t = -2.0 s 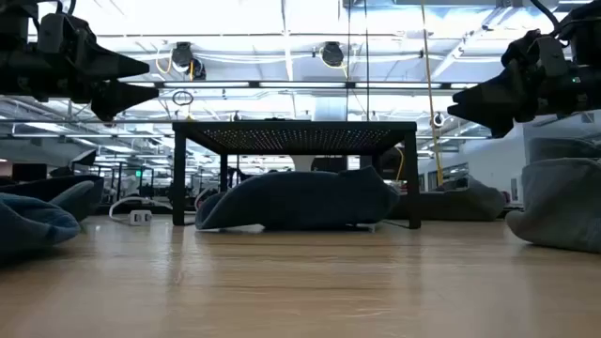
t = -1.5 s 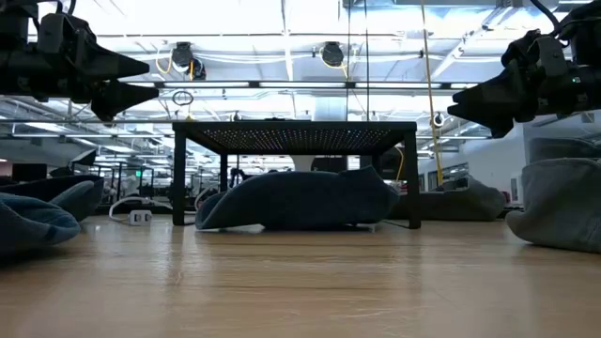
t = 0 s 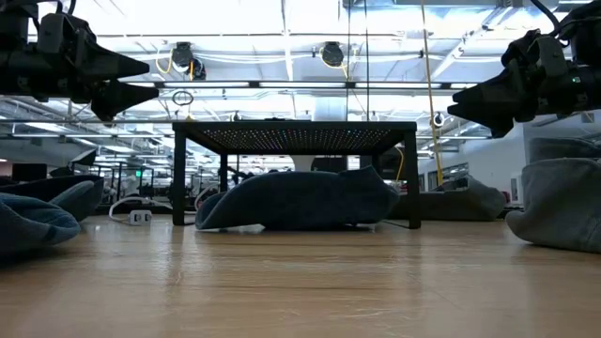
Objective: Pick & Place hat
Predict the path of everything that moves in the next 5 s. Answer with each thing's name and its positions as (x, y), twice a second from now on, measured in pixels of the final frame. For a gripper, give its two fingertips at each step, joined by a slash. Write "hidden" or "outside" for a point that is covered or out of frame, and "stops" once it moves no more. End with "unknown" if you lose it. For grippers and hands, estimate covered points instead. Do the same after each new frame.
robot's right gripper: (453, 118)/(449, 128) (449, 102)/(447, 111) (438, 57)/(442, 66) (429, 12)/(434, 24) (426, 13)/(433, 23) (460, 23)/(465, 36) (463, 26)/(477, 36) (507, 7)/(526, 16) outside outside outside

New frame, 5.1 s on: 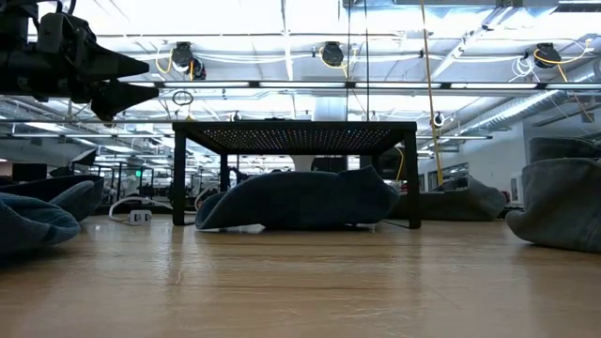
gray baseball cap: (567, 178) (567, 178) (567, 178) (565, 179) (559, 155) (553, 93) (547, 31) hidden hidden hidden hidden
robot's left gripper: (160, 92)/(148, 70) (160, 92)/(148, 70) (160, 92)/(148, 70) (160, 92)/(148, 70) (160, 92)/(148, 69) (160, 92)/(148, 69) (160, 92)/(148, 69) (160, 92)/(148, 70) (160, 92)/(148, 69) (160, 88)/(148, 61) (155, 46)/(137, 4)

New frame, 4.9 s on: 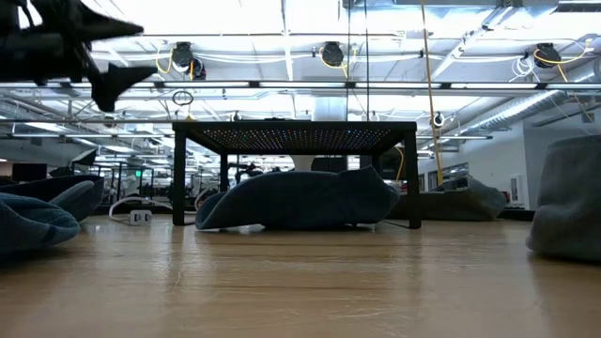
gray baseball cap: hidden hidden hidden (268, 9) (276, 18) (279, 22) (282, 25) (282, 36) (238, 48) (217, 66) (227, 83)
robot's left gripper: (158, 66)/(142, 27) (154, 1)/outside outside outside outside outside outside outside outside (218, 8)/(220, 7) (250, 51)/(252, 50)
robot's right gripper: outside outside outside outside outside outside outside outside/(336, 3) outside outside outside

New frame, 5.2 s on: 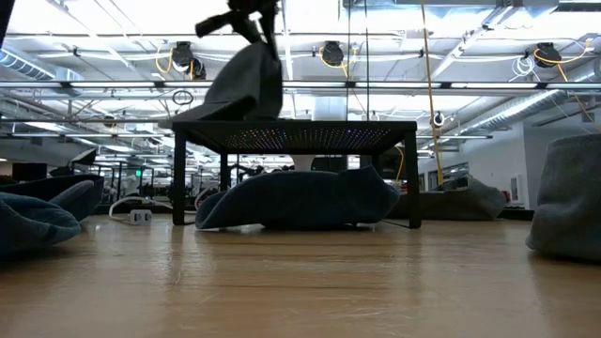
gray baseball cap: (237, 90) (254, 97) (256, 99) stops
robot's left gripper: (276, 62)/(277, 61) (299, 82)/(301, 81) (295, 82)/(305, 78) (290, 74)/(318, 55) (288, 12)/outside outside outside outside outside outside outside
robot's right gripper: outside outside outside outside outside outside/(425, 5) outside/(430, 26) outside/(429, 29) (434, 46)/(434, 61) (429, 108)/(431, 113) (436, 146)/(437, 148)

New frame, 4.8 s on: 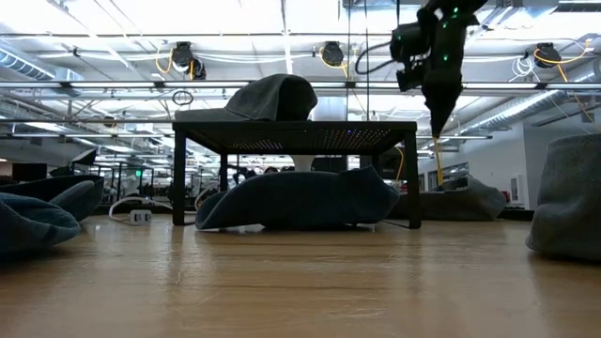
gray baseball cap: (450, 202) (450, 202) (450, 202) (450, 202) (450, 198) (449, 177) (450, 134) (431, 77) (406, 34) (371, 14) (333, 7)
robot's right gripper: (434, 137)/(435, 139) (419, 151)/(420, 151) (413, 170)/(414, 169) (424, 199)/(424, 196) (430, 204)/(430, 202) (436, 193)/(436, 193) (438, 114)/(438, 114) (423, 46)/(424, 47) outside outside outside

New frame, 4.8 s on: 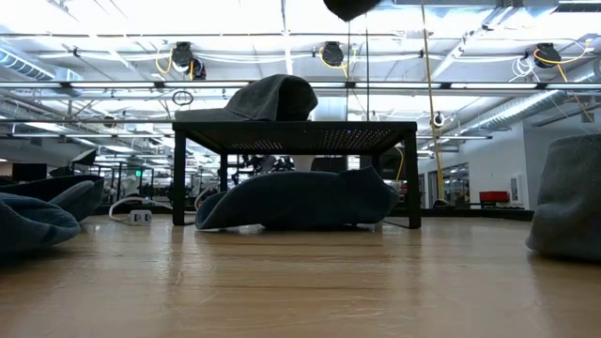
gray baseball cap: (351, 8) (305, 7) (288, 7) (273, 6) (270, 4) (264, 3) (262, 3) (275, 5) (238, 10) (188, 16) (219, 16)

